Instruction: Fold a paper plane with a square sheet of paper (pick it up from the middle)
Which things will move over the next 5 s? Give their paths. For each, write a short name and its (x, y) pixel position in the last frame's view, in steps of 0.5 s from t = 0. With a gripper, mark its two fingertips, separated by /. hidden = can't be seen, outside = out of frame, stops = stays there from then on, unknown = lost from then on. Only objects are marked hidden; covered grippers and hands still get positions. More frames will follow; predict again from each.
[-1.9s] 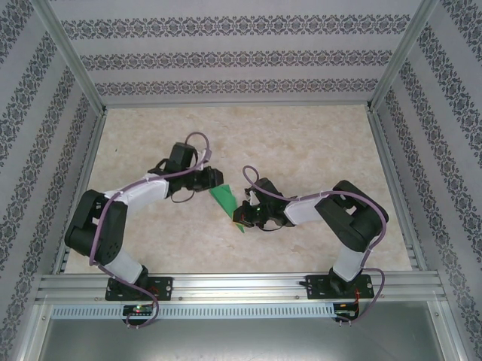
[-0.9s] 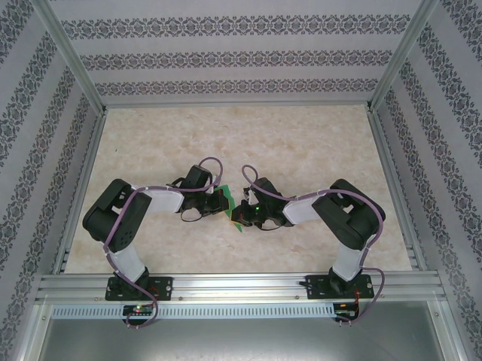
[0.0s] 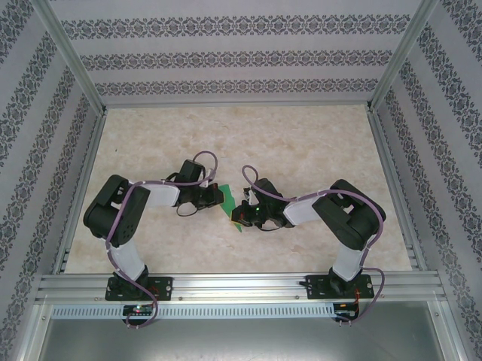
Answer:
robot's left gripper: (223, 201)/(223, 201) (216, 191)/(217, 191) (205, 177)/(206, 176) (227, 190)/(227, 190) (229, 205)/(229, 205) stops
robot's right gripper: (231, 221)/(231, 221) (232, 221)/(232, 221) (232, 221)/(232, 221) (232, 221)/(232, 221) (231, 221)/(231, 221) (233, 222)/(233, 222) (237, 226)/(237, 226) (240, 232)/(240, 232) (240, 225)/(240, 225) (234, 220)/(234, 220) (241, 228)/(241, 228)

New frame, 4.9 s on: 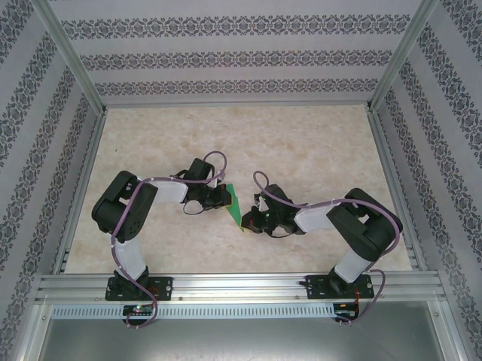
robot's left gripper: (231, 204)/(231, 204) (231, 204)/(231, 203) (231, 203)/(231, 203) (231, 203)/(231, 203) (231, 203)/(231, 203) (231, 203)/(231, 203) (231, 203)/(231, 203) (218, 196)/(230, 193) (210, 201)/(231, 198) stops
robot's right gripper: (240, 227)/(240, 227) (247, 232)/(247, 232) (234, 219)/(234, 219) (238, 223)/(238, 223) (240, 231)/(240, 231) (243, 224)/(246, 224) (255, 190)/(266, 193) (265, 188)/(276, 193) stops

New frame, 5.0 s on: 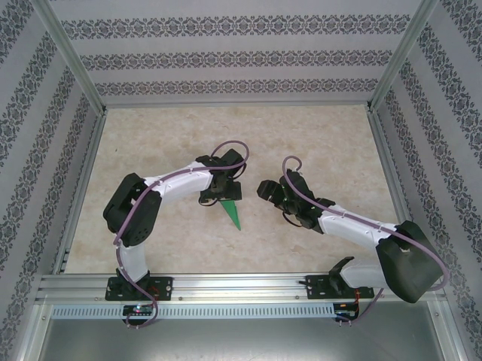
green folded paper plane: (227, 202) (227, 203) (227, 204) (224, 203) (223, 203) (223, 203) (223, 203) (223, 203) (228, 199) (239, 191) (245, 190)
robot's left gripper: (211, 199)/(233, 197) (211, 199)/(222, 198) (214, 203)/(214, 203) (217, 200)/(217, 200) (212, 203)/(212, 203) (212, 203)/(212, 203) (212, 203)/(212, 203) (213, 203)/(213, 203) (212, 200)/(216, 200) (205, 186)/(216, 185) (201, 186)/(213, 185)
robot's right gripper: (261, 188)/(276, 197) (256, 189)/(272, 198) (251, 189)/(266, 196) (244, 193)/(258, 198) (222, 200)/(236, 203) (219, 206)/(232, 209) (218, 210)/(227, 210) (220, 212)/(226, 212) (226, 211)/(227, 211) (246, 190)/(248, 190) (245, 194)/(248, 194)

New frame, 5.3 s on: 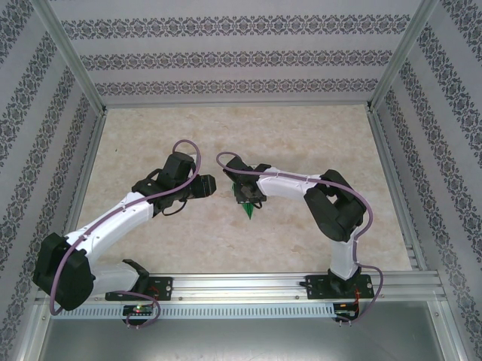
robot's left gripper: (201, 186)/(213, 185) (201, 187)/(212, 185) (198, 188)/(209, 186) (193, 188)/(205, 185) (178, 182)/(197, 178) (140, 173)/(170, 166) (117, 175)/(145, 165) (120, 168)/(148, 161) (133, 169)/(159, 166) (134, 167)/(160, 164) (148, 142)/(172, 142)
robot's right gripper: (245, 197)/(250, 197) (245, 199)/(250, 199) (242, 206)/(246, 206) (238, 203)/(249, 204) (257, 164)/(282, 166) (322, 165)/(351, 171) (311, 161)/(338, 161) (320, 158)/(346, 161) stops

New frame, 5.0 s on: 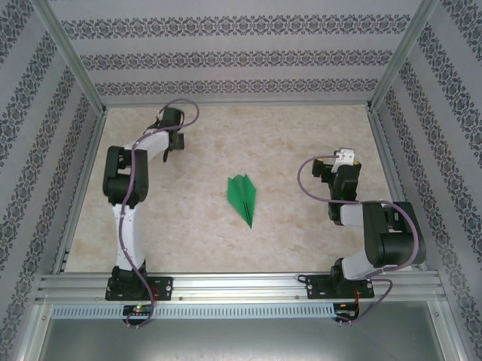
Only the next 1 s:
robot's left gripper: (148, 144)/(172, 143) (135, 173)/(158, 166) (147, 167)/(172, 168)

